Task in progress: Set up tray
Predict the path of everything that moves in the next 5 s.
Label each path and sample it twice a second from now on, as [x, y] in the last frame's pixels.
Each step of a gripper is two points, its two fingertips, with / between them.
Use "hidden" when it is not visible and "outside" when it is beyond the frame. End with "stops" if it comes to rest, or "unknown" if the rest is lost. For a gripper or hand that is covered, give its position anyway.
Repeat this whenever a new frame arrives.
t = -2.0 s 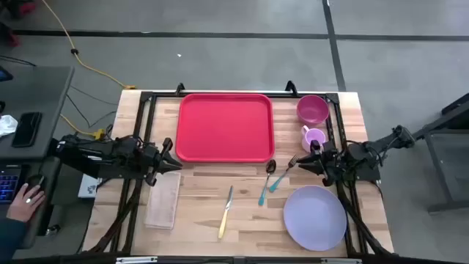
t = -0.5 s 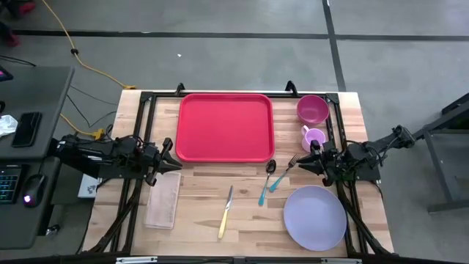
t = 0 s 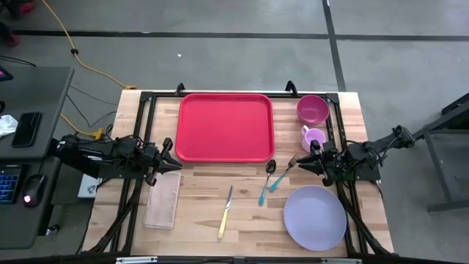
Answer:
robot's left gripper: [182, 167]/[181, 170] [182, 167]/[181, 170] [182, 167]/[181, 170] [180, 167]/[178, 170] [179, 168]/[177, 170] [180, 170]/[179, 172] [181, 169]/[179, 171] [181, 169]/[179, 171] [181, 169]/[179, 171] [183, 158]/[182, 160] [183, 150]/[183, 152]
robot's right gripper: [298, 167]/[297, 163] [298, 166]/[296, 163] [298, 159]/[297, 156] [307, 144]/[306, 141] [319, 127]/[319, 124] [325, 109]/[327, 106] [319, 117]/[320, 114] [326, 148]/[328, 145] [322, 148]/[324, 145] [315, 152]/[317, 145] [313, 153]/[315, 146]

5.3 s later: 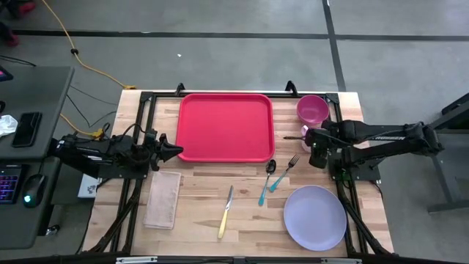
light purple mug: [313, 139] [313, 139] [313, 139] [313, 139] [312, 139] [311, 138] [302, 135] [276, 134] [258, 136] [241, 139] [230, 140]
robot's left gripper: [183, 149]/[183, 151] [184, 150]/[183, 152] [184, 151]/[184, 153] [184, 151]/[184, 153] [184, 151]/[184, 153] [184, 150]/[184, 152] [184, 148]/[184, 150] [184, 146]/[183, 148] [187, 143]/[187, 146] [196, 135]/[197, 138] [207, 130]/[209, 134]
robot's right gripper: [313, 150]/[315, 143] [313, 149]/[315, 143] [313, 149]/[316, 143] [313, 148]/[316, 143] [310, 146]/[311, 146] [306, 148]/[306, 148] [297, 146]/[297, 146] [276, 142]/[276, 142] [243, 149]/[243, 149] [234, 150]/[234, 150] [236, 149]/[236, 149]

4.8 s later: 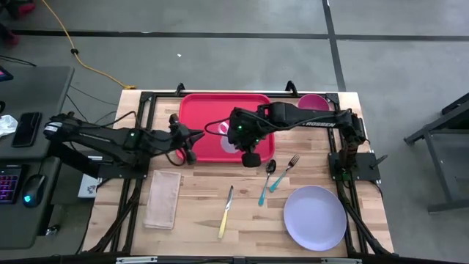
robot's left gripper: [204, 131]/[205, 134] [210, 131]/[211, 134] [207, 124]/[213, 133] [211, 117]/[218, 128] [216, 116]/[222, 126] [218, 119]/[220, 124] [220, 122]/[221, 125] [220, 124]/[221, 126] stops
robot's right gripper: [236, 149]/[236, 149] [236, 149]/[236, 149] [234, 150]/[234, 150] [233, 149]/[233, 149] [230, 149]/[230, 149] [229, 150]/[229, 150] [228, 153]/[228, 153] [228, 153]/[228, 153] [225, 154]/[225, 152] stops

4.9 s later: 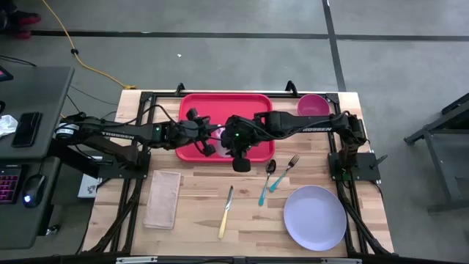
light purple mug: [224, 142] [221, 144] [217, 136] [217, 122] [215, 114] [213, 103] [210, 92] [203, 97] [193, 99] [189, 102] [190, 103]
robot's left gripper: [218, 126]/[218, 127] [215, 129]/[215, 129] [208, 122]/[208, 122] [204, 111]/[204, 111] [202, 103]/[202, 103] [202, 92]/[202, 92] [198, 81]/[198, 81] [192, 89]/[192, 89] [181, 92]/[181, 92] [177, 96]/[177, 96] [179, 96]/[179, 96]
robot's right gripper: [226, 155]/[225, 150] [226, 152]/[225, 146] [229, 150]/[229, 144] [243, 146]/[243, 139] [246, 140]/[247, 134] [256, 142]/[258, 136] [266, 144]/[268, 140] [266, 152]/[268, 148] stops

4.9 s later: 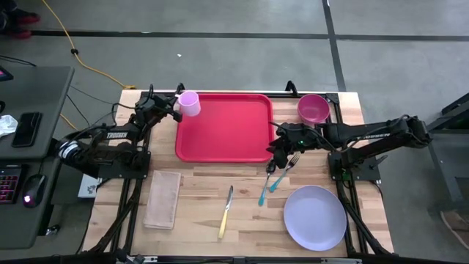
robot's left gripper: [178, 97]/[178, 97] [182, 97]/[183, 97] [181, 95]/[181, 95] [179, 95]/[181, 96] [180, 95]/[182, 96] [180, 95]/[182, 96] [178, 94]/[184, 97] [173, 87]/[181, 91] [174, 85]/[181, 91] [180, 93]/[185, 102] [189, 107]/[193, 117]

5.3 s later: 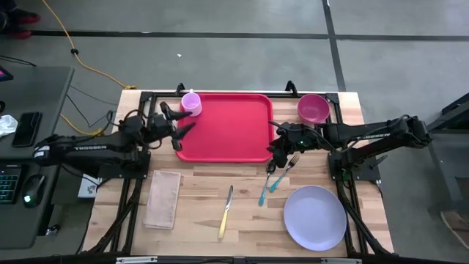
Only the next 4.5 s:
robot's left gripper: [193, 113]/[196, 124] [197, 128]/[200, 140] [197, 142]/[200, 152] [199, 147]/[203, 155] [200, 153]/[204, 161] stops
robot's right gripper: [266, 149]/[268, 145] [266, 155]/[268, 150] [271, 166]/[272, 161] [295, 185]/[294, 179] [309, 189]/[308, 183] [314, 190]/[313, 184] [312, 191]/[312, 186] [311, 190]/[311, 184] [309, 191]/[309, 186] [308, 190]/[308, 190]

